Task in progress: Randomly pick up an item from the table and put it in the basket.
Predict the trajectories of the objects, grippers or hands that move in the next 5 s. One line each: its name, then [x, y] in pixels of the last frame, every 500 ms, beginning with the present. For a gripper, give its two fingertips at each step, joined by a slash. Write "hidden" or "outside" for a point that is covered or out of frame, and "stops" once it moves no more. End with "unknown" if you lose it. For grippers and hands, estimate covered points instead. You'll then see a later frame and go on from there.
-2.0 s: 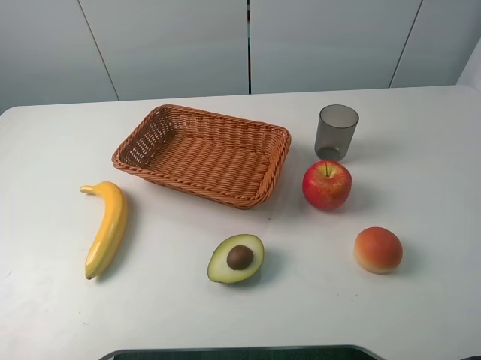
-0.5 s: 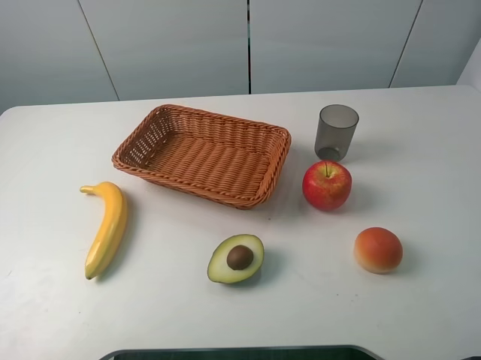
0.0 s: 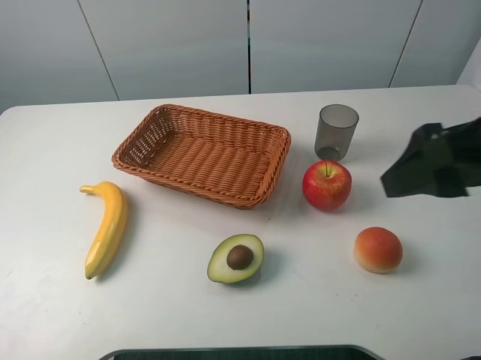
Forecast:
halved avocado with brown pit: [236, 259] [236, 259] [236, 259] [236, 259] [236, 259] [236, 259] [233, 261] [230, 266] [246, 243] [251, 199] [242, 132]
black robot gripper: outside [258, 242]/[338, 254] [201, 254]/[276, 265] [205, 249]/[273, 266] [205, 247]/[269, 266] [207, 251]/[268, 270] [212, 255]/[259, 271] [210, 260]/[255, 274] [220, 246]/[271, 234] [225, 208]/[276, 181] [221, 140]/[263, 118]

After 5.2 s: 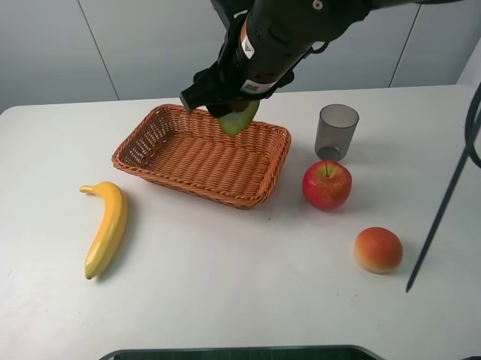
halved avocado with brown pit: [239, 110] [232, 129] [239, 144] [244, 147] [250, 147] stops
black robot gripper: [219, 118]/[259, 98] [214, 135]/[250, 119] [216, 144]/[262, 127] [252, 141]/[311, 126] [292, 139]/[356, 126] outside outside outside outside outside outside

